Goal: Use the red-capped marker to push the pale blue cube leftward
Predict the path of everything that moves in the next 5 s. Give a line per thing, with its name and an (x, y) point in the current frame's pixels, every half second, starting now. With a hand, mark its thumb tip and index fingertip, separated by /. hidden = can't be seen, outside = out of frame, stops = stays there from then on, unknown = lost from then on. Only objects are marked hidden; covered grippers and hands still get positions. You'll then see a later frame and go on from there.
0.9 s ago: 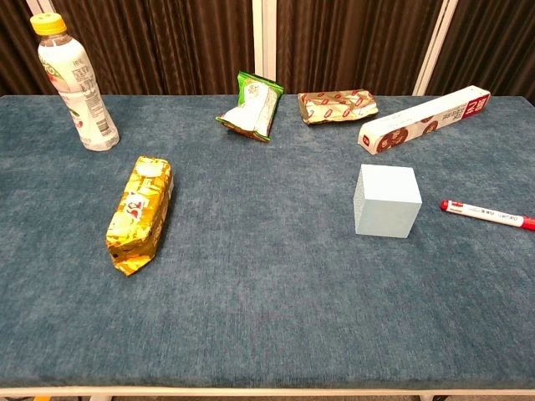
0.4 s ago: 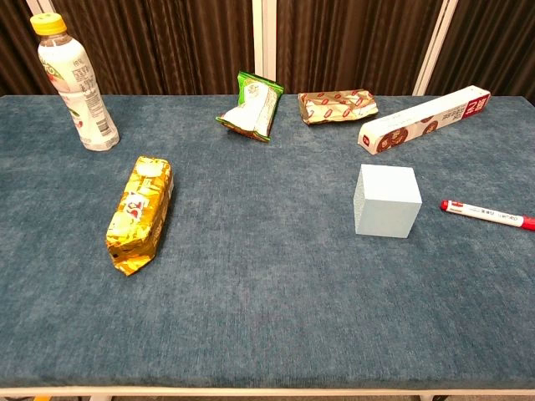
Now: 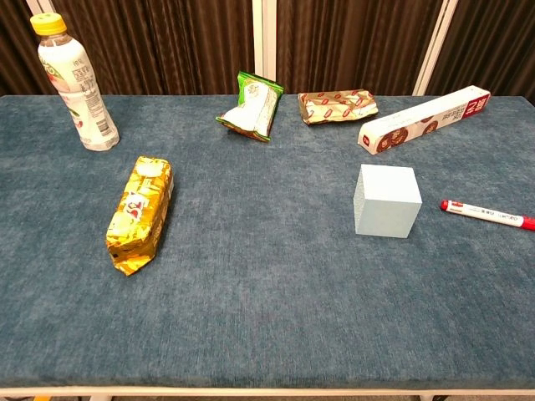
red-capped white marker: (493, 216) (493, 216) (493, 216) (493, 215) (493, 215) (494, 213) (496, 207) (500, 194) (498, 204) (460, 199) (453, 200)
pale blue cube: (386, 200) (386, 200) (386, 200) (386, 200) (386, 200) (386, 200) (386, 200) (386, 200) (386, 200) (382, 200) (365, 200)
five-fingered robot hand: outside (533, 218)/(532, 193) (529, 224)/(532, 205) (521, 228)/(527, 209) (515, 230)/(521, 213) (513, 224)/(521, 212) (517, 218)/(525, 206) (522, 204)/(529, 193) (523, 209)/(526, 197) (483, 206)/(485, 195) (475, 206)/(479, 195)

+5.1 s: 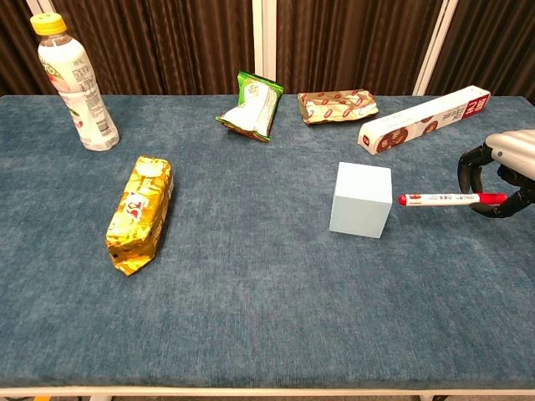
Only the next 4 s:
red-capped white marker: (452, 200) (395, 201) (404, 202) (338, 201) (367, 194) (456, 197) (494, 211) (484, 218) (484, 218)
pale blue cube: (361, 200) (318, 198) (309, 197) (261, 194) (254, 195) stops
five-fingered robot hand: (474, 206)/(477, 195) (419, 208)/(421, 197) (425, 209)/(430, 197) (362, 207)/(366, 195) (391, 200)/(395, 189) (478, 204)/(483, 192) (519, 219)/(523, 202) (515, 234)/(503, 194) outside

